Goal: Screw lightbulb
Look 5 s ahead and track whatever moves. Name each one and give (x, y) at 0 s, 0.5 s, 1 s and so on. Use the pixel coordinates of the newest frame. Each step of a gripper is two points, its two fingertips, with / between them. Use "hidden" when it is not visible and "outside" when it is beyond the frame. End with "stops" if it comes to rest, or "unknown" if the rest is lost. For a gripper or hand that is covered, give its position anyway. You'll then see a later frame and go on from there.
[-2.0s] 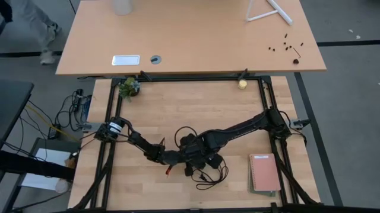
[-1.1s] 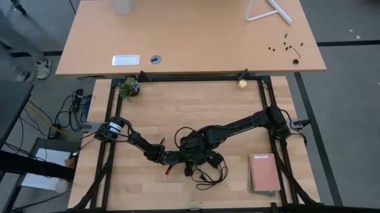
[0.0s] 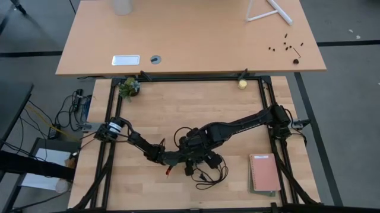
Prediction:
robot's right gripper: (203, 158)/(196, 148) (201, 160)/(194, 150) (199, 160)/(194, 150) (197, 157)/(196, 146) (192, 150)/(197, 141) (190, 150)/(195, 139) (189, 151)/(195, 137) (201, 143)/(207, 128) (214, 153)/(219, 138) (211, 158)/(216, 143) (207, 160)/(211, 145)

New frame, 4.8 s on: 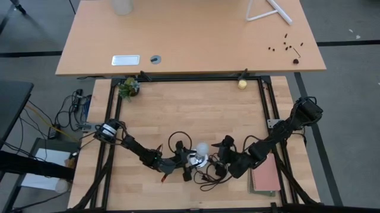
robot's left gripper: (199, 152)/(202, 162) (198, 148)/(202, 159) (199, 148)/(203, 159) (199, 148)/(203, 158) (198, 150)/(201, 160) (194, 151)/(198, 161) (190, 155)/(194, 164) (189, 152)/(194, 161) (186, 155)/(190, 165) (184, 159)/(188, 169) (188, 153)/(192, 162)
robot's right gripper: (207, 160)/(212, 145) (208, 152)/(214, 138) (204, 147)/(210, 133) (203, 150)/(208, 136) (203, 150)/(208, 136) (209, 147)/(215, 133) (214, 154)/(216, 138) (212, 162)/(213, 146) (215, 159)/(216, 144) (211, 159)/(212, 144) (210, 161)/(211, 145)

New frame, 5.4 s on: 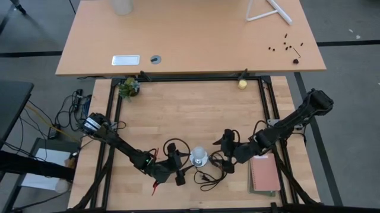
robot's left gripper: (191, 154)/(194, 165) (189, 153)/(193, 163) (193, 152)/(196, 162) (196, 149)/(200, 160) (198, 150)/(202, 159) stops
robot's right gripper: (212, 160)/(213, 144) (211, 159)/(208, 142) (209, 157)/(203, 140) (207, 158)/(201, 141) (204, 159)/(198, 142) (202, 159)/(196, 142) (200, 160)/(195, 143) (199, 160)/(193, 145) (198, 159)/(193, 147) (198, 156)/(196, 145) (195, 155)/(198, 144)

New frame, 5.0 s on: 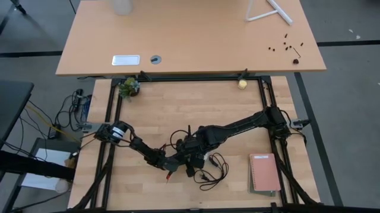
robot's right gripper: (195, 155)/(198, 144) (194, 153)/(201, 145) (193, 154)/(202, 147) (191, 155)/(199, 145) (191, 154)/(200, 143) (194, 152)/(203, 139) (210, 157)/(204, 143) (207, 152)/(199, 139) (203, 156)/(194, 144) (199, 155)/(190, 144) (200, 156)/(195, 146)

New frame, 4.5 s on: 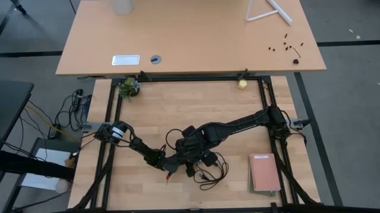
robot's right gripper: (199, 155)/(190, 144) (200, 156)/(195, 146) (198, 157)/(197, 146) (198, 161)/(199, 150) (197, 159)/(199, 149) (195, 157)/(198, 147) (193, 154)/(200, 147) (191, 155)/(199, 146) (190, 154)/(199, 142) (197, 151)/(202, 136) (212, 152)/(203, 139)

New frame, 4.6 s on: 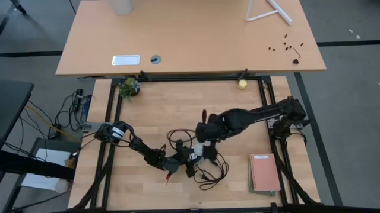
white light bulb: (200, 150) hidden hidden hidden hidden hidden hidden (212, 126) (206, 126) (200, 126) (197, 126)
robot's left gripper: (198, 150)/(201, 156) (198, 149)/(201, 156) (198, 149)/(201, 156) (198, 149)/(201, 156) (198, 149)/(201, 156) (198, 149)/(201, 156) (198, 150)/(201, 157) (197, 149)/(201, 158) (196, 145)/(202, 154) (195, 142)/(201, 152) (188, 144)/(194, 154)
robot's right gripper: (203, 150)/(206, 134) (212, 152)/(202, 139) (205, 155)/(197, 141) (203, 156)/(194, 143) (199, 157)/(194, 147) (195, 158)/(192, 148) (218, 132)/(218, 123) (220, 127)/(220, 117) (217, 124)/(215, 112) (206, 130)/(208, 119) (202, 133)/(203, 122)

